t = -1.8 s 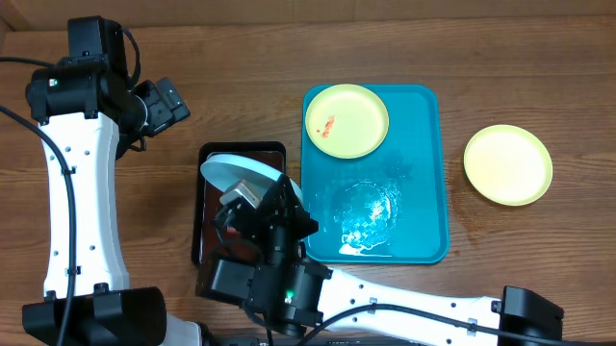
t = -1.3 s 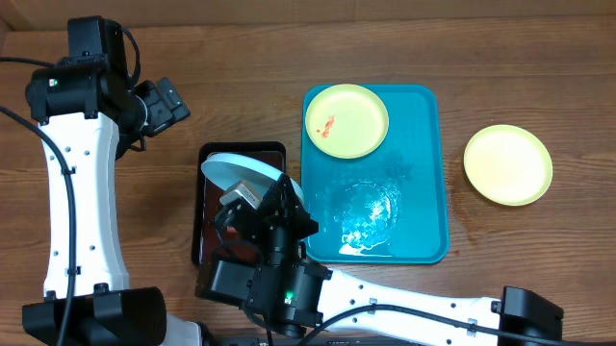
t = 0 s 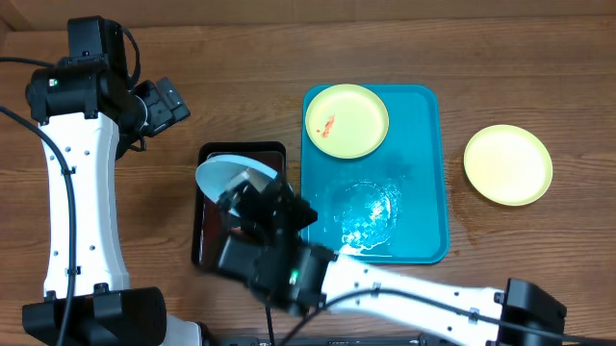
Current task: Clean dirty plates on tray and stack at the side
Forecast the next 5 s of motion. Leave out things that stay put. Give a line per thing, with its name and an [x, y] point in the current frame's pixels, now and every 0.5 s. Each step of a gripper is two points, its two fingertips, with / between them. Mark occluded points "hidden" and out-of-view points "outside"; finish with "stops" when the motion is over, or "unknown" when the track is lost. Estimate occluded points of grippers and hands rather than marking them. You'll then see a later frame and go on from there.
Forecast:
light blue plate: [242, 186] [299, 155] [484, 112] [510, 153] [508, 163] stops
yellow plate: [346, 121] [346, 121] [346, 121] [346, 121] [346, 121] [346, 121] [346, 121] [346, 123] [356, 125] [366, 144] [356, 196]
robot's right gripper: [288, 172]/[288, 172] [340, 135]/[340, 135] [526, 145]/[526, 145] [546, 187]/[547, 187] [532, 170]/[549, 188] [408, 112]/[432, 114] [388, 117]/[412, 117] [384, 129]/[393, 129] [394, 139]/[394, 139] [424, 149]/[424, 149] [398, 210]/[400, 211]

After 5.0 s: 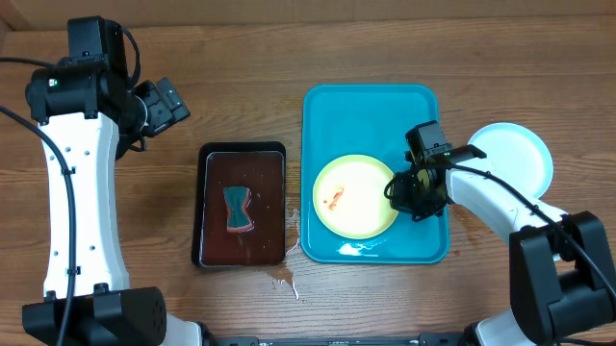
green and red sponge: [238, 209] [238, 209] [238, 211] [239, 213] [240, 215] [239, 193] [236, 186] [238, 176] [272, 162] [329, 167] [340, 192]
robot's left gripper: [130, 143]/[178, 113] [184, 157]/[222, 140] [229, 201]/[245, 198] [230, 215]/[244, 211] [237, 215]/[237, 215] [236, 191]/[236, 191] [234, 183]/[234, 183] [236, 165]/[237, 165] [252, 160]/[252, 160] [346, 169]/[347, 169] [337, 191]/[338, 191]
robot's right gripper: [398, 210]/[400, 211] [406, 179]/[420, 182] [404, 188]/[421, 190] [405, 189]/[421, 191] [407, 192]/[423, 195] [412, 192]/[428, 194] [411, 197]/[428, 201] [394, 193]/[413, 195] [398, 203]/[398, 203] stops

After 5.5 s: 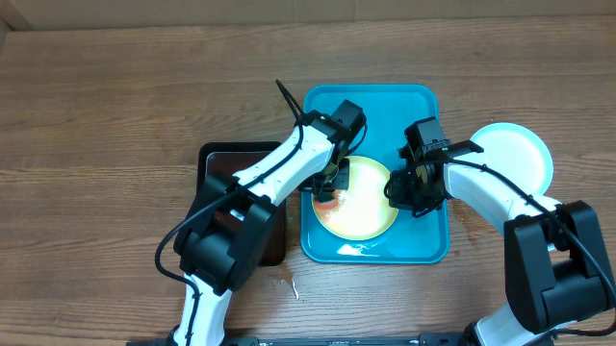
yellow plate: [355, 197] [355, 197] [355, 198] [355, 198] [355, 199] [355, 199] [355, 199] [354, 199] [354, 199] [355, 200] [333, 188]
green and red sponge: [327, 193] [354, 201] [334, 202] [340, 204] [354, 208] [348, 208] [329, 192] [300, 171] [255, 172] [250, 197] [248, 205]
robot's left gripper: [323, 188]/[324, 188] [365, 199]/[365, 199] [320, 202]/[320, 202] [329, 174]/[330, 174] [367, 195]/[367, 195] [342, 209]/[342, 209] [312, 193]/[313, 193] [318, 169]/[318, 169] [240, 166]/[241, 166] [229, 203]/[250, 199] [170, 178]/[215, 154]
robot's right gripper: [397, 207]/[397, 207] [397, 208]/[398, 208] [397, 208]/[397, 208] [397, 208]/[397, 208] [397, 209]/[397, 209] [397, 209]/[397, 209] [396, 209]/[396, 209] [397, 209]/[397, 210] [397, 210]/[397, 210] [397, 211]/[397, 211] [409, 199]/[409, 199]

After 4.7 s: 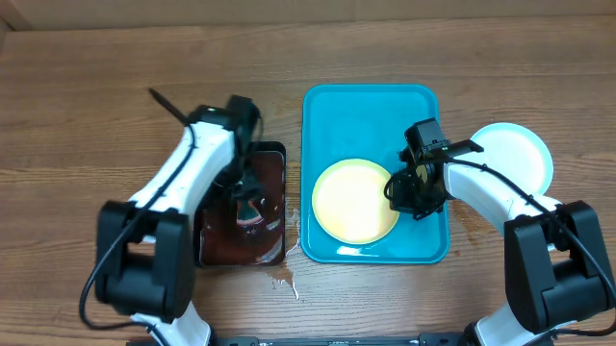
yellow plate: [355, 201] [318, 179] [281, 172] [261, 177] [251, 180] [249, 180] [252, 178] [252, 178] [252, 177] [253, 176] [264, 166]
robot's left gripper: [212, 206]/[242, 198] [140, 173]/[184, 140] [136, 183]/[179, 149] stops
robot's right gripper: [398, 212]/[398, 212] [397, 163]/[398, 163] [322, 155]/[322, 155] [314, 162]/[314, 161] [298, 171]/[298, 171] [297, 170]/[297, 170] [297, 169]/[297, 169] [297, 169]/[297, 169] [298, 168]/[298, 168] [299, 168]/[299, 168] [314, 156]/[314, 156]

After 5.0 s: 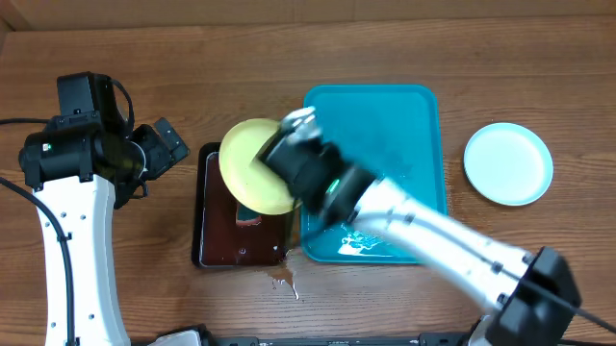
yellow plate: [264, 166] [403, 80] [529, 149] [521, 155] [513, 160] [508, 163] stops
robot's left gripper: [136, 183]/[179, 149] [136, 183]/[179, 149] [136, 183]/[179, 149] [136, 183]/[179, 149] [136, 183]/[180, 149] [136, 183]/[180, 149] [136, 183]/[180, 149] [136, 183]/[180, 148] [136, 183]/[180, 148] [136, 183]/[180, 149] [158, 174]/[208, 149]
robot's right gripper: [314, 156]/[314, 156] [455, 108]/[455, 108] [553, 192]/[553, 192] [533, 165]/[548, 188] [437, 148]/[480, 150] [436, 162]/[484, 159] [477, 187]/[540, 181] [447, 201]/[499, 197] [441, 197]/[490, 192] stops

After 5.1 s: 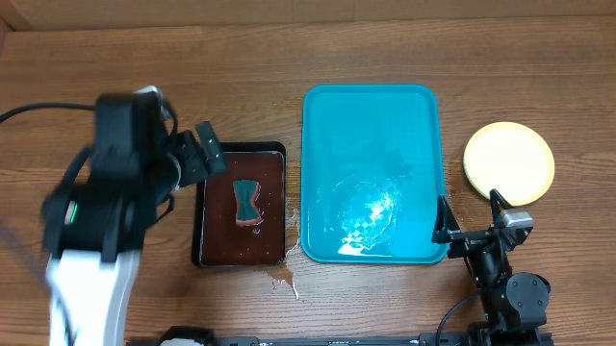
robot's left gripper: [157, 161]/[212, 140] [139, 179]/[200, 173] [154, 201]/[211, 201] [169, 201]/[220, 200] stops

